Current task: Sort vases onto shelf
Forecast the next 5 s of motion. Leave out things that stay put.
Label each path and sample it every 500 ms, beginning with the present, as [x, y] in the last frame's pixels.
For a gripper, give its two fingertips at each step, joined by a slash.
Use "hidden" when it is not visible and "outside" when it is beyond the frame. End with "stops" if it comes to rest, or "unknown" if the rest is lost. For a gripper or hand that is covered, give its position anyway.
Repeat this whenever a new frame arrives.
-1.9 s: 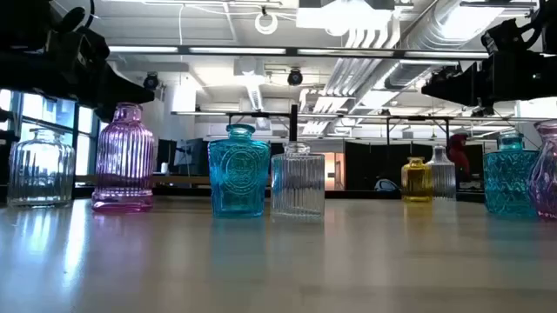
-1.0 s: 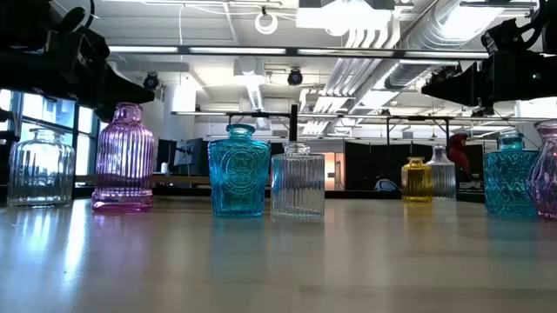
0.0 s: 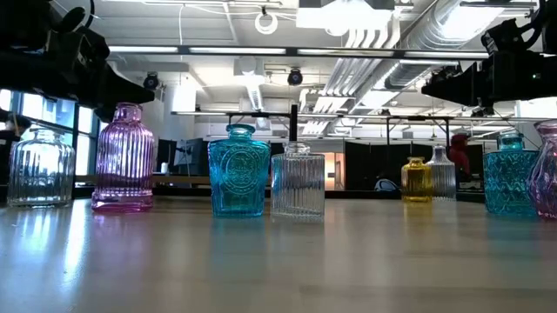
robot's left gripper: [154, 97]/[154, 97] [155, 94]/[155, 94] [155, 94]/[155, 94] [149, 69]/[149, 69] [129, 3]/[129, 3] [169, 43]/[168, 41] [185, 55]/[179, 46] [175, 23]/[171, 15] [156, 41]/[156, 41] [139, 77]/[136, 75] [136, 94]/[121, 82]

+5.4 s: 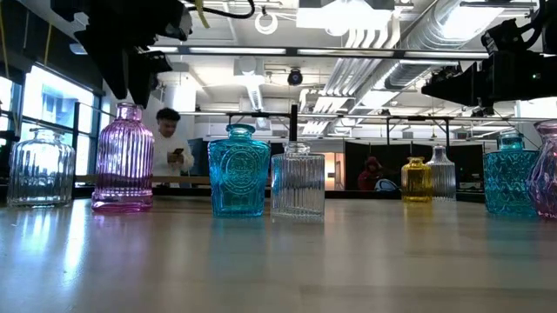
pink ribbed glass vase: [124, 159] [135, 159] [146, 160] [151, 160] [151, 160] [151, 160] [151, 160] [151, 160] [151, 160] [148, 160] [141, 150]
robot's left gripper: [145, 110]/[126, 102] [146, 127]/[129, 120] [127, 124]/[121, 122] [139, 108]/[136, 106] [157, 105]/[147, 95] [164, 106]/[156, 97] [172, 120]/[163, 114] [162, 123]/[151, 118] [164, 122]/[155, 118] [162, 122]/[156, 119] [151, 112]/[145, 109]

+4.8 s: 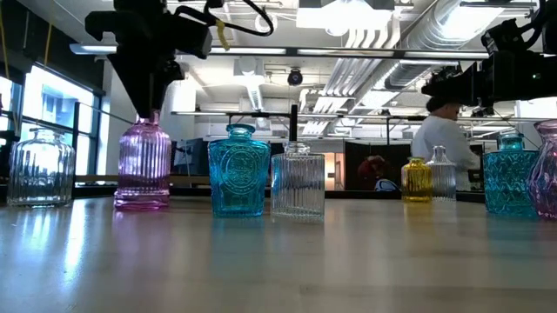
pink ribbed glass vase: [144, 161] [138, 135] [143, 138] [169, 143] [195, 146] [219, 148] stops
robot's left gripper: [153, 120]/[146, 118] [146, 97]/[144, 93] [144, 108]/[146, 106] [165, 115]/[170, 114] [192, 125]/[197, 124] [215, 124]/[221, 122] [218, 128]/[223, 127] [218, 129]/[226, 127] [226, 98]/[232, 96] [239, 56]/[241, 54] [209, 48]/[209, 46]

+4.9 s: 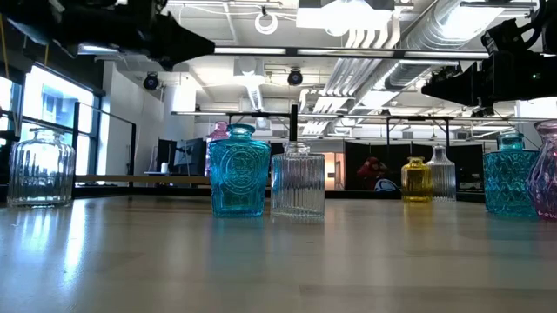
robot's left gripper: [214, 48]/[214, 46] [192, 52]/[191, 51] [167, 20]/[165, 19] [156, 35]/[154, 33] [143, 36]/[143, 35] [101, 40]/[101, 40] outside outside outside outside outside
robot's right gripper: [422, 91]/[422, 91] [422, 91]/[422, 91] [422, 82]/[422, 82] [429, 30]/[429, 30] [387, 29]/[387, 29] [347, 45]/[347, 45] [347, 56]/[347, 56] stops

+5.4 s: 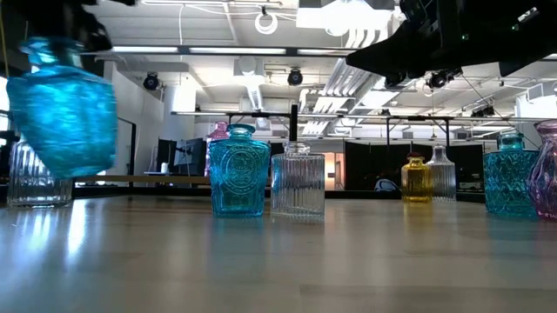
teal textured glass vase: [64, 111] [126, 137] [187, 163] stops
robot's left gripper: [77, 68]/[75, 65] [177, 103]/[177, 102] [183, 131]/[183, 130] [189, 131]/[191, 125] [203, 101]/[203, 97] [196, 63]/[196, 63] [176, 38]/[176, 38] [171, 34]/[171, 34] [173, 37]/[173, 37] [172, 43]/[172, 43] [172, 45]/[172, 45]
robot's right gripper: [347, 59]/[347, 59] [347, 59]/[347, 59] [347, 59]/[347, 59] [347, 59]/[347, 59] [346, 64]/[346, 64] [339, 49]/[338, 56] [262, 52]/[268, 60] [201, 80]/[210, 84] [194, 106]/[202, 112] [186, 102]/[197, 107] [180, 128]/[193, 129]

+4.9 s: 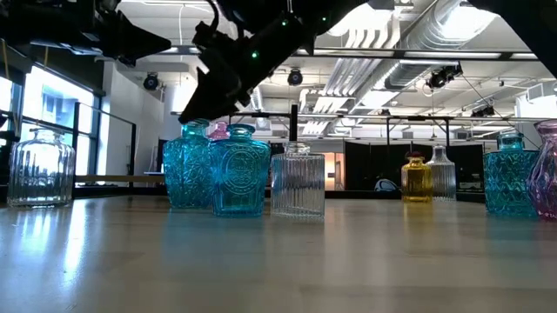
teal textured glass vase: [191, 163] [191, 163] [191, 163] [207, 107] [247, 119] [256, 134] [259, 146] [259, 150] stops
robot's right gripper: [182, 122]/[194, 124] [181, 129]/[192, 130] [184, 126]/[191, 128] [202, 76]/[213, 80] [246, 93]/[257, 94] [251, 118]/[262, 118] [254, 124]/[264, 124] [254, 129]/[264, 128] [256, 130]/[266, 129] stops

